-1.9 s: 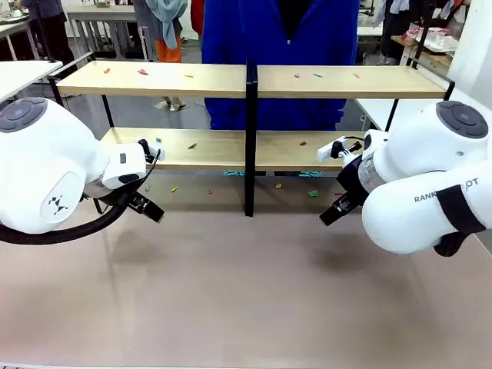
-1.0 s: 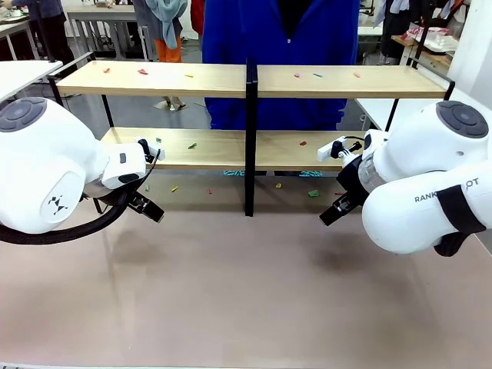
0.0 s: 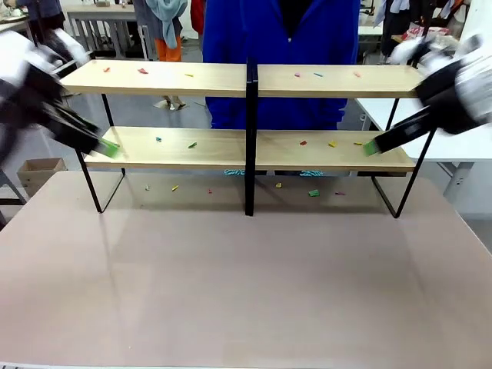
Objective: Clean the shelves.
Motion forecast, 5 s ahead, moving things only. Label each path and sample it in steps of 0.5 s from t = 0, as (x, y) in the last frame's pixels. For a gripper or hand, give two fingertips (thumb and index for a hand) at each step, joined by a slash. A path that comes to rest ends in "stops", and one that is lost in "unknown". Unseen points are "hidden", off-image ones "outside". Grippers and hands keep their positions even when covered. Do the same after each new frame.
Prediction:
turquoise microfiber duster: (250, 168) (254, 131) (259, 95) (263, 58) hidden hidden hidden (187, 3) (186, 20) stops
hand on the left: outside outside outside (251, 44)/(244, 60) outside outside (204, 1)/(217, 1) (211, 8)/(227, 3) (211, 12)/(225, 6) stops
robot's left gripper: (111, 154)/(94, 133) outside outside outside outside outside outside outside outside/(15, 45) outside/(97, 21) (145, 1)/(151, 54)
robot's right gripper: (397, 134)/(367, 148) outside outside outside/(490, 102) outside outside stops

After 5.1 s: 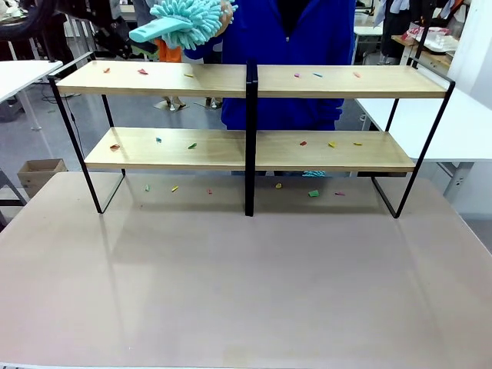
turquoise microfiber duster: (185, 22) (188, 22) (190, 20) (179, 14) (146, 17) hidden hidden (0, 35) (1, 44) (4, 88) (54, 225)
turquoise microfiber duster: (294, 168) (294, 168) (298, 168) (305, 168) (311, 168) hidden hidden (292, 168) hidden (292, 121) (281, 97)
hand on the left: (211, 13)/(225, 7) (211, 13)/(227, 7) (214, 12)/(229, 5) (228, 22)/(238, 22) (265, 100)/(260, 111) outside outside (241, 162)/(234, 166) (262, 121)/(259, 130) (278, 101)/(277, 108) (254, 54)/(252, 62)
hand on the right: outside outside outside outside outside outside (322, 172)/(328, 177) (321, 162)/(326, 168) (328, 129)/(331, 137) (341, 128)/(343, 137) outside
robot's left gripper: outside/(158, 51) (178, 25)/(178, 44) (181, 31)/(181, 32) (183, 31)/(182, 37) (90, 50)/(91, 56) outside outside outside outside outside outside

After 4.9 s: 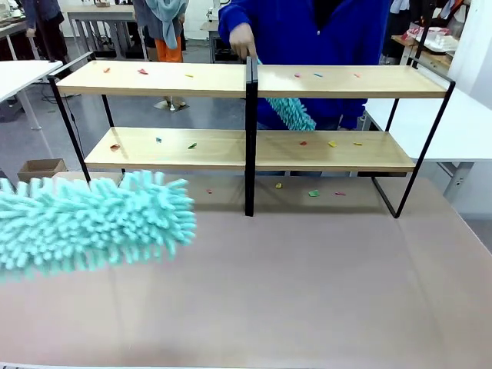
turquoise microfiber duster: (50, 227) (72, 217) (63, 210) (35, 204) (12, 200) (73, 177) (143, 160) (162, 157) (171, 156) (151, 158) (104, 156)
turquoise microfiber duster: (282, 98) (278, 91) (280, 95) (285, 106) (296, 116) (333, 122) (363, 125) (360, 120) (348, 114) (316, 132) (274, 156)
red paper scrap: (303, 143) (303, 143) (303, 143) (304, 143) (312, 143) (358, 144) hidden hidden (411, 199) stops
yellow paper scrap: (331, 145) (331, 145) (331, 145) (331, 145) (331, 145) hidden hidden hidden (380, 188) stops
hand on the left: (254, 54)/(253, 62) (254, 54)/(250, 63) outside outside outside (326, 95)/(321, 103) (343, 99)/(338, 107) outside outside (271, 121)/(268, 128) outside
robot's left gripper: outside outside (54, 228)/(53, 229) outside outside (2, 218)/outside (117, 197)/(112, 198) (167, 179)/(162, 180) (162, 194)/(156, 195) (141, 198)/(135, 199) (97, 199)/(90, 200)

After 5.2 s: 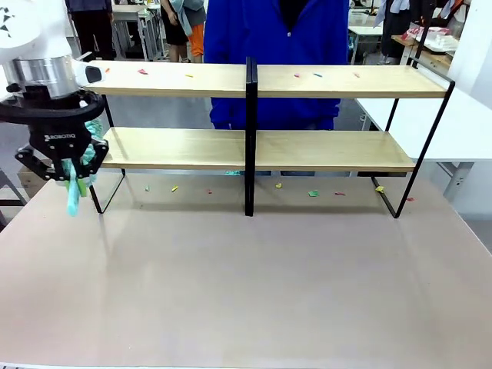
turquoise microfiber duster: (83, 154) (99, 164) (95, 183) (28, 163) (0, 85) hidden hidden (15, 131) (43, 261) (93, 277) (196, 262)
turquoise microfiber duster: (258, 162) (262, 163) (265, 164) (264, 162) (273, 134) (292, 73) (272, 25) (280, 44) (315, 50) (352, 51) (374, 52)
pink paper scrap: (297, 75) (297, 75) (297, 75) (297, 75) (297, 75) (297, 75) (297, 75) (297, 75) (336, 76) hidden hidden
hand on the left: outside outside (223, 170)/(217, 174) outside (237, 105)/(229, 112) (252, 50)/(245, 58) (259, 23)/(253, 36) (280, 20)/(272, 30) (305, 22)/(298, 38) (330, 28)/(325, 42) (349, 32)/(345, 46)
robot's left gripper: (82, 195)/(74, 196) (83, 194)/(75, 195) (72, 216)/(66, 216) outside outside outside outside outside outside outside (156, 301)/(152, 298)

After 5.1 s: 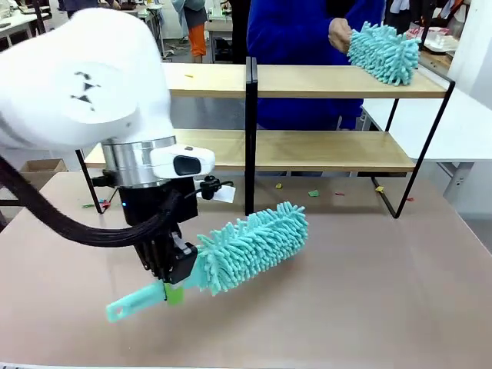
turquoise microfiber duster: (219, 260) (198, 255) (247, 250) (278, 240) (278, 228) (280, 211) (284, 208) (287, 211) (297, 213) (320, 213) (342, 213)
turquoise microfiber duster: (378, 52) (397, 49) (391, 35) (386, 38) hidden (250, 165) hidden hidden (248, 137) (243, 75) (238, 14)
orange paper scrap: hidden (430, 190) (435, 201) stops
hand on the left: (352, 32)/(348, 47) (361, 31)/(357, 40) (348, 32)/(340, 41) (334, 41)/(322, 50) outside outside (223, 169)/(218, 174) outside outside outside (213, 6)/(211, 22)
robot's left gripper: (171, 300)/(167, 297) (150, 298)/(146, 295) (212, 296)/(207, 293) (268, 275)/(261, 274) (278, 267)/(271, 266) (289, 244)/(283, 244) (298, 238)/(292, 238) (297, 241)/(292, 241) (314, 246)/(308, 246) (335, 254)/(329, 253) (325, 250)/(320, 248)

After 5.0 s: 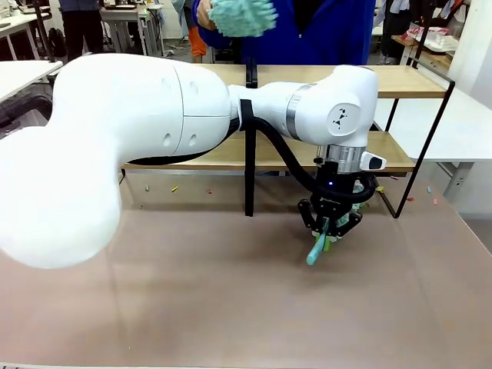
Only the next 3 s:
turquoise microfiber duster: (342, 213) (355, 229) (359, 226) (348, 220) (282, 241) (178, 216) (104, 177)
turquoise microfiber duster: (238, 14) (217, 34) (180, 40) (136, 36) (114, 35) (115, 24) (121, 9)
yellow paper scrap: hidden (424, 253) (429, 259) (434, 266) stops
green paper scrap: hidden (420, 258) (424, 263) (430, 271) stops
pink paper scrap: hidden (423, 248) (428, 251) (434, 255) stops
hand on the left: (213, 6)/(211, 22) (212, 14)/(201, 18) (193, 14)/(182, 17) (159, 13)/(156, 19) (133, 19)/(140, 25) (139, 16)/(146, 24) (151, 12)/(151, 21)
robot's left gripper: (325, 250)/(320, 248) (305, 247)/(302, 244) (310, 257)/(307, 253) (302, 236)/(298, 233) (218, 275)/(217, 271) (101, 300)/(101, 295) outside

